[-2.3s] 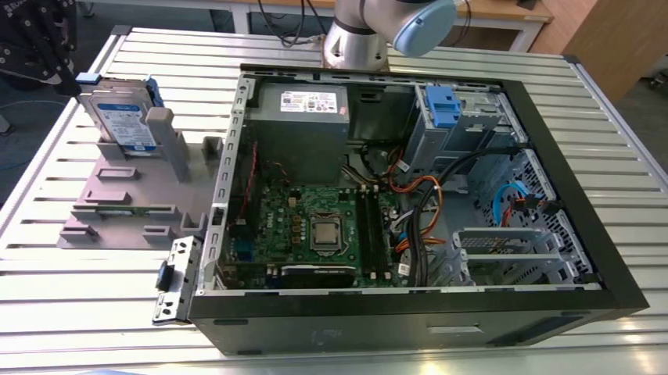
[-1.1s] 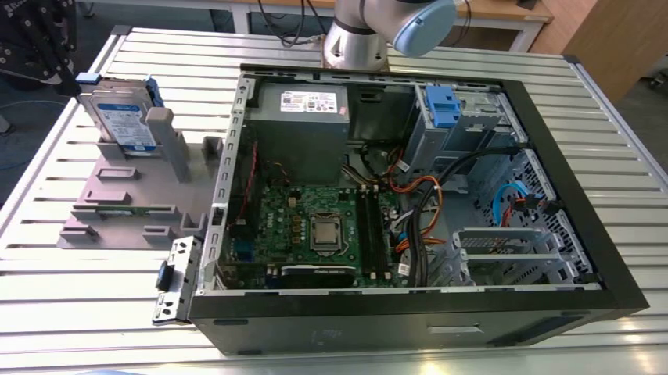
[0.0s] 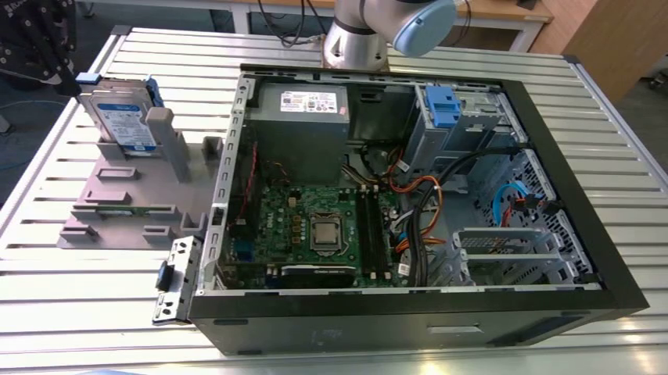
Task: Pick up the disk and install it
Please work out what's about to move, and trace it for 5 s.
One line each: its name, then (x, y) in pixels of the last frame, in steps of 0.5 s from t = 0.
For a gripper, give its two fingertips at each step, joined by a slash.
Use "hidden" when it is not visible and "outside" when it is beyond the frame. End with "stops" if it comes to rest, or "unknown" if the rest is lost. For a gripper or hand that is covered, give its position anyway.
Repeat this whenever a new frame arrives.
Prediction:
gripper: (75, 98)/(75, 98) (75, 98)/(75, 98) (75, 98)/(75, 98) (75, 98)/(75, 98) (75, 98)/(75, 98) (75, 98)/(75, 98) (75, 98)/(75, 98) (76, 96)/(73, 100) (80, 91)/(69, 105) (82, 87)/(65, 108) (84, 83)/(62, 110)

